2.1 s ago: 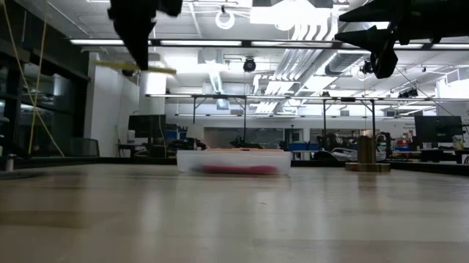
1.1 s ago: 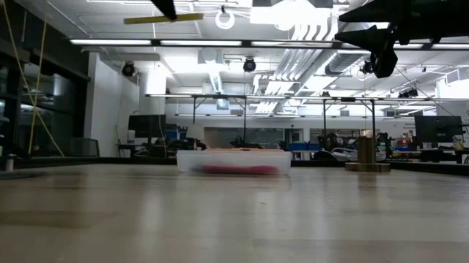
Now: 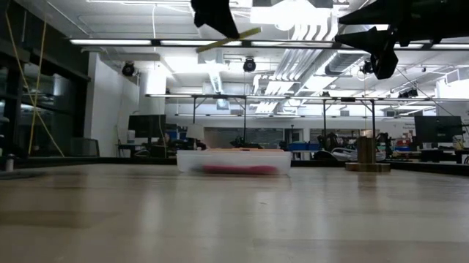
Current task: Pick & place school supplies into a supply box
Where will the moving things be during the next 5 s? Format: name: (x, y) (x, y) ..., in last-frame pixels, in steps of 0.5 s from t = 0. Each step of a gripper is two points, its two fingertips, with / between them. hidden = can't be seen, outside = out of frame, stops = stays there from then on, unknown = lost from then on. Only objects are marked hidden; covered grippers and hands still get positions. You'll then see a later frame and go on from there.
yellow highlighter: (229, 40) (236, 44) (241, 72) (238, 103) (234, 128) (232, 143) hidden hidden hidden hidden hidden
robot's left gripper: (235, 37)/(236, 36) (242, 46)/(243, 44) (248, 68)/(249, 68) (250, 103)/(250, 103) (240, 124)/(239, 124) (242, 140)/(241, 141) (243, 157)/(242, 157) (244, 156)/(243, 157) (233, 155)/(231, 156) (221, 121)/(220, 119) (187, 75)/(188, 72)

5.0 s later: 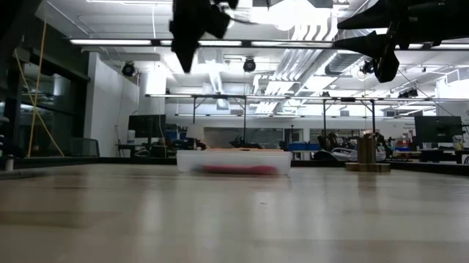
robot's left gripper: (187, 75)/(188, 72) (140, 40)/(141, 35) (53, 52)/(56, 48) (29, 78)/(32, 75) (13, 119)/(17, 116) (10, 138)/(17, 135) outside/(4, 156) outside/(3, 177) outside outside outside
robot's right gripper: (335, 27)/(334, 41) (335, 28)/(334, 41) (335, 28)/(334, 41) (335, 28)/(334, 41) (336, 37)/(335, 50) (345, 34)/(343, 47) (359, 29)/(357, 42) (362, 32)/(360, 45) stops

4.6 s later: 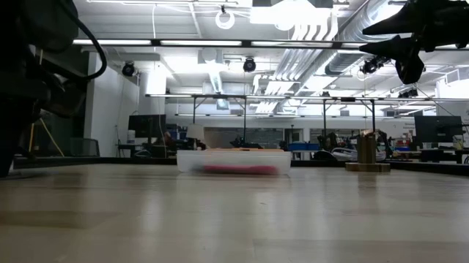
gray pen: (16, 175) (17, 175) (18, 171) (27, 147) (37, 91) (55, 53) (73, 16) hidden hidden hidden hidden
robot's left gripper: outside outside outside (11, 156)/(12, 156) (36, 95)/(37, 93) (52, 41)/(53, 38) (80, 27)/(81, 24) outside outside outside outside

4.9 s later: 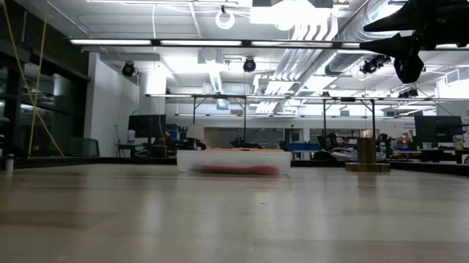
gray pen: hidden hidden (149, 44) (173, 68) (198, 95) (212, 119) (226, 137) (229, 150) hidden hidden hidden
robot's left gripper: outside outside (163, 42)/(162, 38) (177, 70)/(176, 68) (210, 96)/(209, 95) (217, 120)/(216, 120) (237, 134)/(236, 134) (233, 157)/(233, 157) (240, 157)/(238, 157) (240, 150)/(237, 150) (233, 113)/(234, 107)
robot's right gripper: (362, 31)/(360, 44) (362, 31)/(360, 44) (362, 31)/(360, 44) (362, 32)/(360, 45) (362, 34)/(360, 47) (366, 27)/(362, 39) (366, 28)/(362, 39) (365, 35)/(361, 45) (365, 36)/(362, 46) (366, 40)/(362, 50) (375, 35)/(368, 47)

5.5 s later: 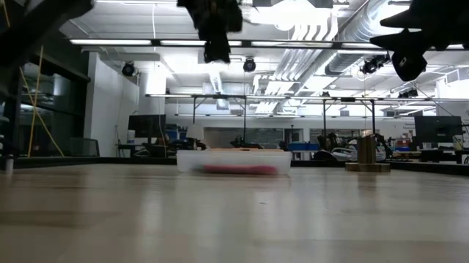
robot's left gripper: (228, 65)/(228, 55) (213, 5)/outside outside outside outside (93, 20)/(86, 5) (98, 43)/(93, 31) (120, 46)/(115, 33) (123, 57)/(119, 45) (126, 64)/(119, 51) (127, 75)/(122, 64)
robot's right gripper: (379, 26)/(372, 39) (388, 22)/(380, 35) (389, 27)/(382, 40) (391, 23)/(382, 37) (387, 18)/(379, 32) (385, 20)/(378, 34) (379, 21)/(374, 33) (378, 16)/(372, 29) (371, 40)/(366, 51) stops

